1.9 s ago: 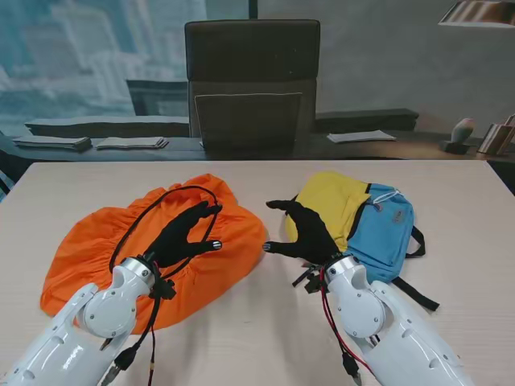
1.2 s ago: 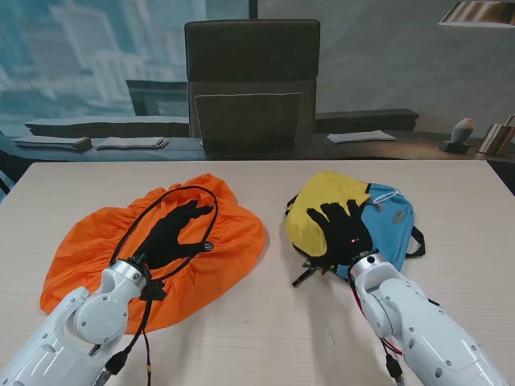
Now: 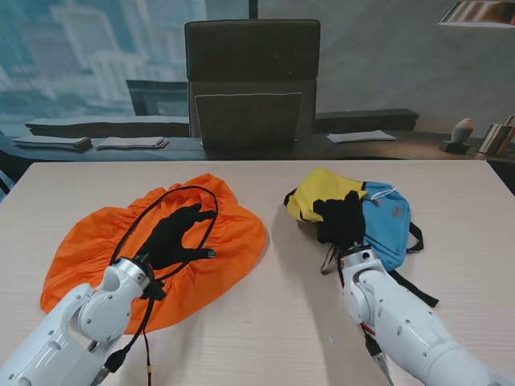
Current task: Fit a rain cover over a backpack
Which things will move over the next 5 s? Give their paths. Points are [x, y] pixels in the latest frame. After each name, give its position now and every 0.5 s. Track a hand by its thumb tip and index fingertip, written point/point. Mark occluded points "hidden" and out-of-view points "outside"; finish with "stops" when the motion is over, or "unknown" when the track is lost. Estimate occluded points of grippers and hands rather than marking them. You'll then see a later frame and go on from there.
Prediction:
yellow and blue backpack: [350, 217] [336, 220] [328, 225] [321, 225] [313, 222] [302, 217] [292, 211] [294, 191] [295, 169] [289, 164] [277, 166]
orange rain cover: [153, 253] [153, 253] [153, 253] [153, 253] [153, 253] [153, 253] [153, 253] [153, 253] [167, 253] [199, 253] [208, 255]
left robot hand: [213, 253]/[216, 214] [238, 246]/[246, 194] [261, 231]/[269, 194] [261, 209]/[271, 190] [259, 194]/[268, 179] [262, 193]/[268, 178] [259, 200]/[264, 175] [233, 229]/[234, 200] [222, 260]/[224, 238] [254, 270]/[261, 255] [192, 267]/[199, 258]
right robot hand: [319, 232]/[315, 206] [329, 227]/[317, 199] [328, 231]/[312, 205] [323, 238]/[309, 193] [321, 248]/[311, 188] [316, 245]/[310, 197] [313, 235]/[310, 194] [322, 211]/[324, 171] [330, 188]/[339, 148] [327, 182]/[339, 139] [316, 184]/[328, 142]

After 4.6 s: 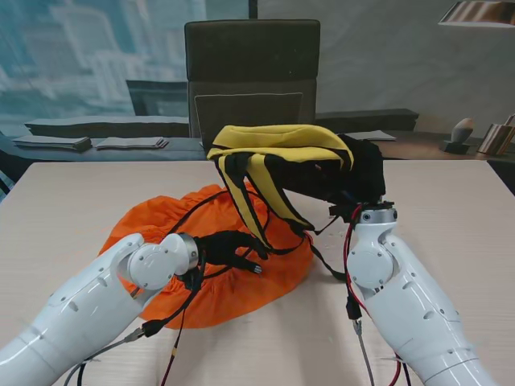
yellow and blue backpack: [288, 164] [274, 167] [261, 172] [272, 183] [271, 197] [266, 211] [264, 220] [259, 230] [262, 232] [262, 238] [267, 228]
orange rain cover: [206, 254] [209, 255] [230, 253] [234, 257] [236, 257] [227, 255] [228, 253] [223, 250] [228, 252] [233, 254] [243, 251]
left robot hand: [260, 270]/[266, 257] [168, 265]/[175, 259] [208, 277]/[216, 271] [199, 261]/[211, 259] [192, 254]/[204, 255] [163, 283]/[174, 274] [165, 277]/[179, 273] [160, 265]/[175, 256] [175, 249]/[187, 235] [183, 232]/[191, 220] [179, 263]/[196, 254]
right robot hand: [327, 182]/[338, 139] [312, 185]/[324, 142] [299, 191]/[312, 150] [306, 200]/[315, 162] [304, 213]/[309, 174] [299, 221]/[299, 186] [295, 228]/[294, 196] [290, 235]/[285, 204] [282, 235]/[276, 203] [270, 246]/[257, 224] [280, 232]/[275, 202]

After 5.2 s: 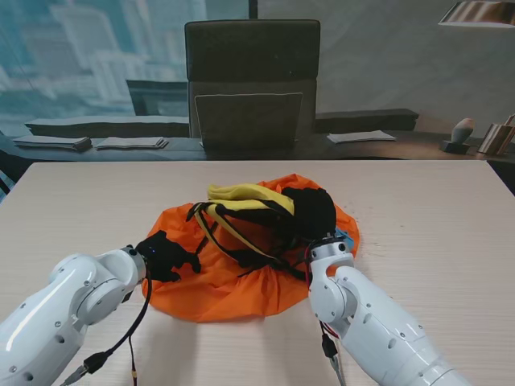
yellow and blue backpack: [269, 223] [270, 221] [269, 224] [263, 234] [261, 239] [263, 240] [263, 242] [259, 244] [255, 246] [247, 247] [240, 246]
orange rain cover: [248, 249] [249, 248] [249, 249] [238, 252] [239, 249] [250, 244] [259, 243] [256, 248] [252, 251] [250, 248] [236, 246]
left robot hand: [178, 277]/[198, 270] [181, 272]/[208, 249] [185, 270]/[204, 248] [166, 272]/[180, 257] [173, 259]/[187, 249] [196, 240]/[209, 232] [209, 245]/[225, 218] [202, 269]/[224, 218] [202, 267]/[225, 228] [193, 248]/[212, 227] [176, 248]/[195, 223]
right robot hand: [285, 226]/[284, 191] [289, 224]/[288, 191] [289, 227]/[287, 195] [278, 236]/[271, 206] [270, 244]/[262, 217] [260, 250]/[256, 225] [249, 256]/[248, 231] [244, 259]/[241, 234] [243, 261]/[238, 235] [263, 243]/[256, 214] [297, 219]/[297, 187]

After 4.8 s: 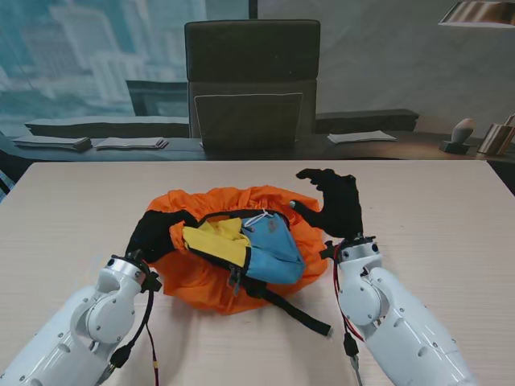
yellow and blue backpack: [241, 248] [238, 242] [236, 239] [231, 239] [222, 246] [214, 248] [211, 245] [211, 240] [208, 240] [204, 239] [203, 237]
orange rain cover: [237, 246] [233, 244] [230, 242] [221, 243] [212, 251] [205, 255] [225, 252] [216, 249] [212, 249] [206, 249] [204, 249]
left robot hand: [177, 249]/[197, 224] [174, 246]/[192, 220] [174, 246]/[191, 220] [169, 259]/[187, 225] [172, 286]/[188, 235] [204, 288]/[216, 235] [195, 257]/[208, 227] [192, 253]/[198, 218] [190, 253]/[196, 218] stops
right robot hand: [292, 204]/[298, 175] [308, 250]/[296, 211] [301, 269]/[283, 221] [277, 263]/[267, 236] [258, 258]/[249, 238] [240, 261]/[229, 240] [233, 265]/[221, 236] [290, 236]/[285, 228] [288, 244]/[274, 237] [283, 247]/[266, 240] [279, 245]/[263, 236]

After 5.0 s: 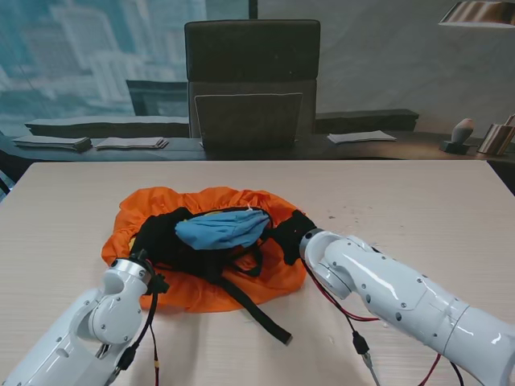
yellow and blue backpack: [203, 237] [204, 237] [204, 239] [210, 237] [214, 235] [212, 231] [212, 226] [210, 233] [209, 244] [209, 253] [209, 253]
orange rain cover: [204, 249] [205, 249] [209, 249] [216, 247] [221, 246] [222, 244] [223, 242] [216, 240] [217, 248] [216, 252] [216, 252]
left robot hand: [188, 250]/[193, 216] [188, 250]/[193, 216] [188, 251]/[194, 217] [198, 250]/[204, 217] [205, 249]/[213, 216] [205, 244]/[214, 211] [207, 239]/[216, 203] [205, 254]/[217, 218] [200, 262]/[220, 231] [223, 278]/[239, 236] [220, 316]/[241, 298]
right robot hand: [279, 245]/[263, 236] [277, 249]/[263, 236] [279, 250]/[267, 238] [282, 252]/[272, 244] [285, 255]/[276, 250] [288, 262]/[278, 257] [285, 273]/[276, 266] [274, 238]/[262, 235] [270, 233]/[257, 228] [273, 236]/[261, 230] [274, 234]/[262, 228]

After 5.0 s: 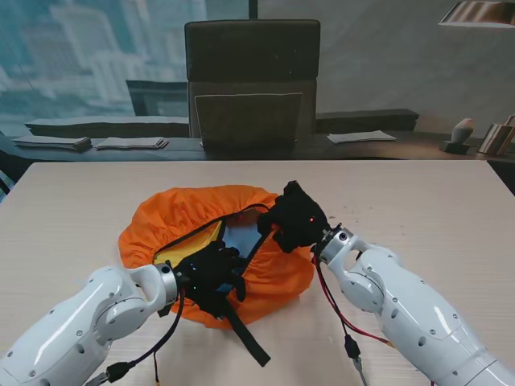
yellow and blue backpack: [209, 253] [210, 251] [210, 249] [211, 245] [209, 242] [211, 242] [213, 240] [220, 226] [224, 234] stops
orange rain cover: [216, 252] [215, 251] [214, 249] [214, 244] [215, 240] [215, 242] [215, 244] [228, 230] [234, 234] stops
left robot hand: [220, 316]/[241, 298] [220, 320]/[240, 303] [226, 306]/[240, 283] [217, 282]/[227, 261] [209, 271]/[217, 253] [211, 268]/[219, 252] [211, 259]/[216, 242] [212, 237]/[220, 223] [224, 265]/[241, 240] [152, 254]/[182, 238] [157, 255]/[181, 232]
right robot hand: [274, 234]/[262, 228] [275, 233]/[264, 226] [277, 232]/[266, 224] [285, 228]/[274, 220] [290, 222]/[280, 213] [290, 225]/[280, 217] [286, 236]/[274, 229] [282, 253]/[269, 245] [271, 245]/[257, 239] stops

